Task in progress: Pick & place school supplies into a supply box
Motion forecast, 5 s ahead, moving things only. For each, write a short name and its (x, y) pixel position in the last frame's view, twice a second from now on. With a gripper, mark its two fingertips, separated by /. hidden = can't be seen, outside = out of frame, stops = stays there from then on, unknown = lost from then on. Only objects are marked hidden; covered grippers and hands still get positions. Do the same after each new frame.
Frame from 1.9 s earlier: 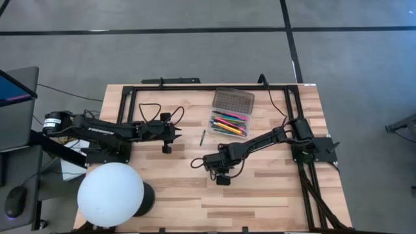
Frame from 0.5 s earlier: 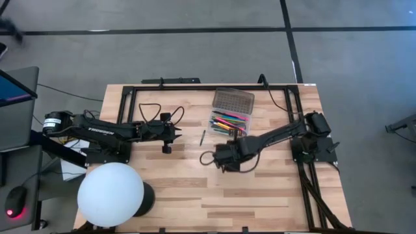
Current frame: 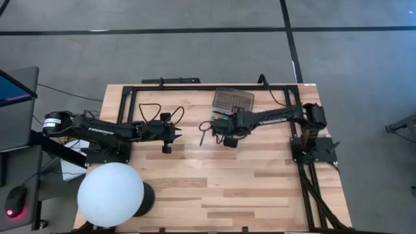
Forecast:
robot's left gripper: (182, 130)/(182, 134) (182, 130)/(182, 134) (182, 130)/(182, 134) (182, 131)/(183, 135) (183, 133)/(183, 137) (188, 127)/(189, 131) (195, 125)/(196, 129) (199, 122)/(202, 128) (201, 126)/(204, 132) (201, 128)/(204, 134) (198, 131)/(201, 137)
robot's right gripper: (231, 126)/(231, 125) (231, 119)/(232, 118) (228, 119)/(229, 116) (221, 121)/(223, 116) (233, 130)/(234, 125) (246, 134)/(247, 129) (244, 141)/(244, 135) stops

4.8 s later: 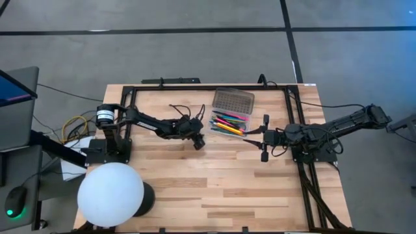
robot's left gripper: (201, 129)/(204, 135) (197, 132)/(200, 137) (195, 129)/(199, 133) (194, 133)/(198, 137) (192, 135)/(196, 139) (194, 134)/(198, 139) (194, 133)/(198, 138) (194, 136)/(198, 141) (191, 137)/(195, 142) (187, 141)/(190, 147) (187, 143)/(188, 148)

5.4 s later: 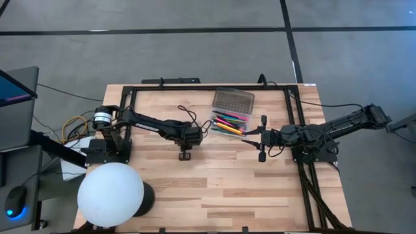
robot's left gripper: (187, 147)/(187, 147) (188, 144)/(188, 146) (188, 146)/(188, 148) (189, 146)/(189, 147) (192, 145)/(192, 145) (208, 137)/(208, 137) (218, 119)/(218, 119) (219, 118)/(219, 119) (218, 113)/(219, 119) (211, 127)/(210, 133) (201, 133)/(200, 139)
robot's right gripper: (241, 140)/(241, 134) (241, 140)/(241, 134) (241, 140)/(241, 134) (241, 140)/(241, 134) (241, 140)/(241, 134) (241, 140)/(241, 135) (241, 140)/(241, 135) (241, 141)/(242, 135) (241, 140)/(242, 134) (234, 123)/(237, 119) (224, 123)/(226, 119)

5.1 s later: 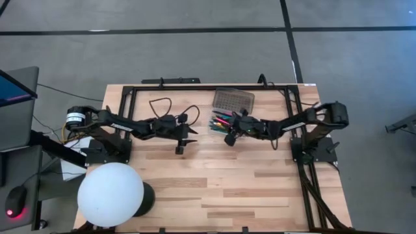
clear supply box with gray lid: (231, 113) (231, 113) (231, 121) (230, 130) (227, 137) (227, 138) (227, 138) (227, 138) (226, 141) (225, 154) (225, 157)
black pen: (228, 119) hidden hidden (224, 140) (223, 146) (222, 147) (222, 147) (222, 147) (222, 150) (224, 164) (224, 167)
teal pen: (222, 120) (222, 120) (220, 129) (219, 139) (218, 147) (218, 148) (218, 148) (218, 149) (218, 152) (220, 166) (220, 169)
robot's left gripper: (199, 134)/(198, 140) (197, 134)/(197, 140) (197, 133)/(196, 139) (196, 131)/(196, 137) (194, 126)/(194, 131) (196, 122)/(198, 128) (198, 123)/(199, 128) (197, 126)/(198, 131) (186, 120)/(187, 126) (185, 121)/(187, 126) (194, 125)/(194, 131)
robot's right gripper: (221, 124)/(223, 120) (220, 122)/(222, 119) (219, 131)/(221, 127) (218, 149)/(218, 144) (214, 158)/(214, 153) (234, 135)/(237, 132) (233, 123)/(237, 120) (231, 126)/(233, 123) (218, 136)/(219, 131) (216, 154)/(215, 149) (218, 158)/(219, 153)

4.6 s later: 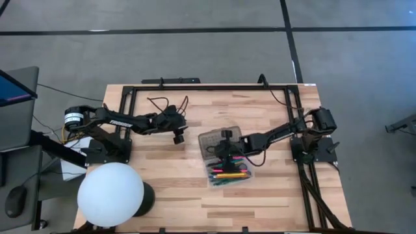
black pen: (224, 167) (224, 167) (224, 167) (224, 167) (226, 163) (227, 159) (228, 158) stops
teal pen: (220, 169) (220, 169) (220, 169) (220, 169) (223, 166) (225, 163) stops
robot's left gripper: (187, 121)/(188, 126) (196, 125)/(196, 130) (200, 126)/(200, 131) (202, 126)/(202, 132) (201, 130)/(201, 136) (197, 135)/(197, 140) (195, 140)/(194, 145) (194, 142)/(193, 148) (195, 140)/(194, 146) (193, 141)/(192, 146) (193, 143)/(192, 149)
robot's right gripper: (216, 153)/(216, 149) (221, 160)/(223, 155) (232, 182)/(234, 177) (245, 190)/(247, 185) (249, 176)/(252, 172) (250, 166)/(253, 162) (251, 160)/(254, 156) (250, 159)/(252, 156) (251, 155)/(253, 153) (250, 153)/(251, 151) (248, 153)/(250, 150)

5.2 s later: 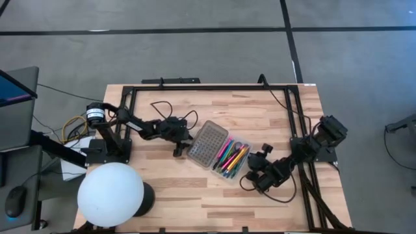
black pen: (226, 155) (225, 155) (225, 155) (225, 155) (225, 155) (225, 155) (225, 155) (224, 157) (220, 158) (215, 157) hidden
teal pen: (225, 159) (224, 159) (224, 159) (224, 159) (224, 159) (224, 159) (224, 159) (224, 161) (220, 162) (216, 161) hidden
robot's left gripper: (191, 145)/(190, 150) (189, 149)/(188, 154) (188, 148)/(187, 153) (187, 147)/(186, 152) (190, 148)/(189, 154) (193, 148)/(192, 154) (195, 149)/(193, 155) (197, 152)/(195, 158) (199, 156)/(197, 162) stops
robot's right gripper: (248, 152)/(249, 149) (246, 148)/(247, 145) (248, 146)/(250, 144) (248, 147)/(250, 145) (247, 149)/(248, 146) (247, 149)/(248, 146) (246, 149)/(248, 146) (244, 148)/(246, 146) (240, 147)/(241, 144) (236, 142)/(238, 140) (235, 141)/(236, 139)

